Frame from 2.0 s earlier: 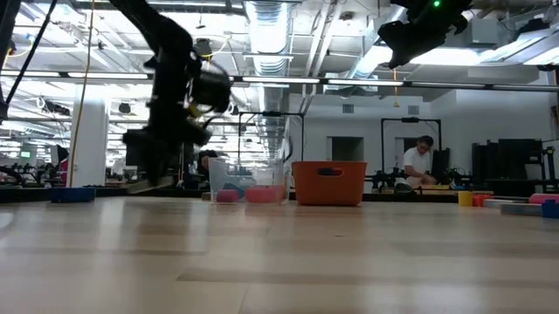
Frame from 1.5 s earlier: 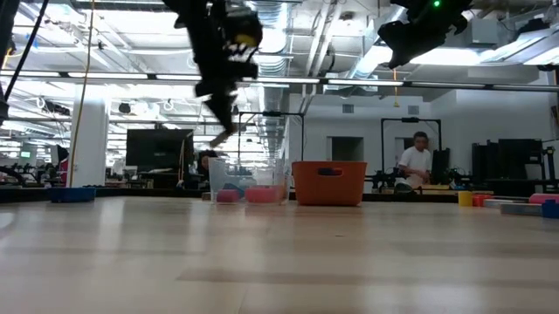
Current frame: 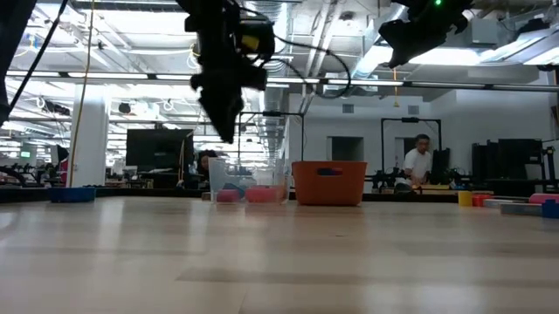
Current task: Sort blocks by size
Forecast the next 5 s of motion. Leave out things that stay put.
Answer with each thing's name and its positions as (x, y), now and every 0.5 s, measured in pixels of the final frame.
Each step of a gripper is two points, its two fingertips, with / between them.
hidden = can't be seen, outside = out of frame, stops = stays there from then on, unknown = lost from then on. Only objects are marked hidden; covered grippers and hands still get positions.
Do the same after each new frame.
robot's left gripper: (229, 143)/(223, 141) (243, 163)/(236, 170) (267, 151)/(264, 159) (218, 117)/(216, 119) (91, 146)/(89, 151) (72, 168)/(77, 175) (81, 162)/(81, 172) (84, 173)/(60, 174) (102, 181)/(76, 183) (101, 184)/(74, 184) (91, 198)/(65, 195)

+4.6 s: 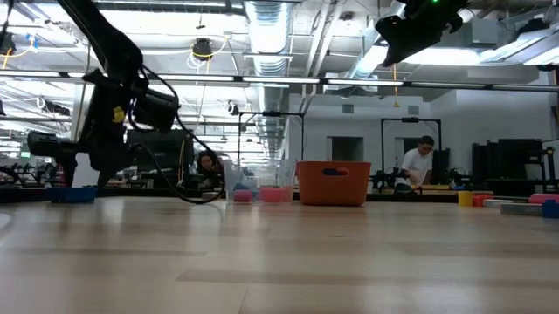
large blue block: (72, 194) (73, 194) (73, 194) (73, 194) (73, 194) (73, 194) (73, 194) (73, 194) (73, 194) (74, 194) (87, 189)
small dark green block: hidden hidden hidden (105, 188) (172, 186) (239, 184) (266, 186) (266, 191) stops
robot's left gripper: (96, 187)/(69, 186) (92, 197)/(66, 194) (87, 194)/(71, 192) (108, 191)/(93, 190) (220, 169)/(208, 173) (261, 132)/(259, 136) (213, 137)/(210, 135) (112, 145)/(117, 150) (60, 178)/(73, 182) (59, 192)/(72, 199) (76, 195)/(81, 200)

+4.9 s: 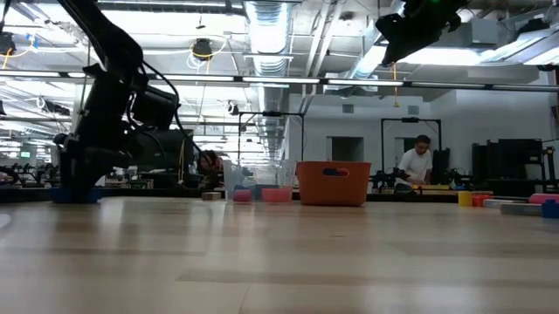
large blue block: (75, 194) (131, 169) (260, 114) (308, 121) (334, 177) (345, 198) stops
flat wooden block: (211, 196) (211, 196) (211, 196) (211, 196) (211, 196) (211, 196) (211, 196) (209, 196) (207, 195) (221, 160) (284, 127)
robot's left gripper: (69, 196)/(77, 203) (124, 172)/(129, 174) (263, 116)/(269, 114) (313, 127)/(319, 122) (319, 126)/(324, 121) (237, 146)/(243, 146) (209, 174)/(221, 176) (206, 194)/(218, 196) (202, 200)/(206, 202) (213, 156)/(217, 158) (281, 130)/(285, 129)
robot's right gripper: (383, 62)/(393, 59) (383, 62)/(393, 59) (383, 63)/(393, 59) (383, 63)/(393, 59) (383, 63)/(393, 59) (385, 71)/(393, 68) (344, 102)/(349, 98) (344, 80)/(349, 77) (347, 70)/(353, 70) (352, 68)/(358, 70) (353, 70)/(359, 72)

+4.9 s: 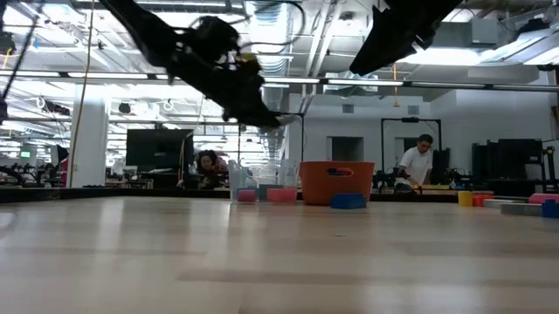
large blue block: (348, 201) (348, 201) (348, 201) (348, 201) (348, 201) (348, 201) (354, 201) (335, 155) hidden hidden hidden
flat wooden block: (278, 123) (326, 152) hidden hidden hidden hidden hidden hidden hidden hidden hidden
robot's left gripper: (273, 126)/(277, 125) (321, 151)/(327, 150) (302, 134)/(307, 132) (241, 112)/(240, 100) (233, 99)/(233, 91) (214, 92)/(217, 90) (206, 81)/(208, 77) (201, 84)/(204, 80) (198, 90)/(201, 86) stops
robot's right gripper: (352, 70)/(359, 72) (357, 74)/(363, 75) (375, 89)/(378, 86) (358, 163)/(352, 154) (357, 195)/(338, 183) (362, 203)/(342, 195) (362, 212)/(346, 206) (351, 175)/(339, 170) (332, 137)/(334, 133) (399, 138)/(401, 134) (452, 181)/(465, 175)

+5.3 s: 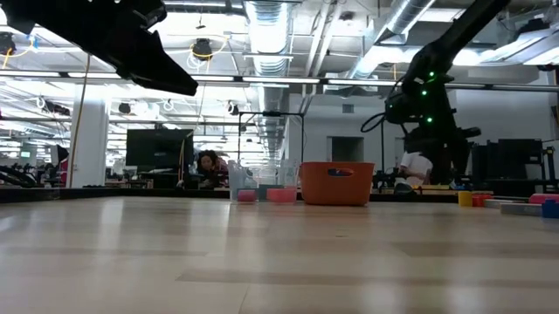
small yellow block: (465, 199) (466, 199) (466, 199) (459, 200) (448, 200) (448, 200) (447, 200) (442, 182) (366, 137) (304, 134) (283, 166)
robot's right gripper: (447, 182)/(461, 177) (464, 196)/(466, 188) (465, 200)/(465, 193) (450, 182)/(448, 178) (433, 183)/(439, 178) (444, 191)/(455, 185) (437, 206)/(447, 202) (457, 197)/(461, 195) (355, 126)/(359, 128) (270, 135)/(275, 137) (334, 127)/(340, 129)

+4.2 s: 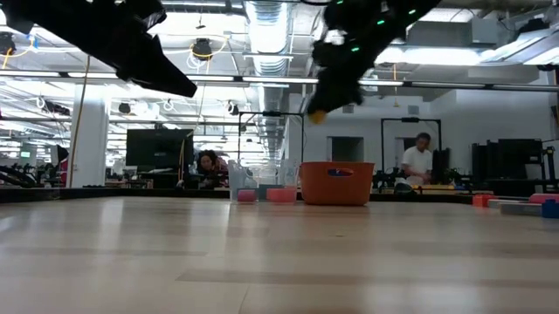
small yellow block: (317, 115) (296, 147) (274, 179) (266, 192) stops
robot's right gripper: (310, 114)/(314, 118) (269, 139)/(277, 142) (389, 129)/(395, 130) (464, 172)/(469, 166) (481, 191)/(473, 183) (489, 194)/(481, 187) (470, 187)/(465, 180) (478, 193)/(474, 186) (482, 198)/(479, 193) (486, 197)/(487, 193) (473, 189)/(485, 182)

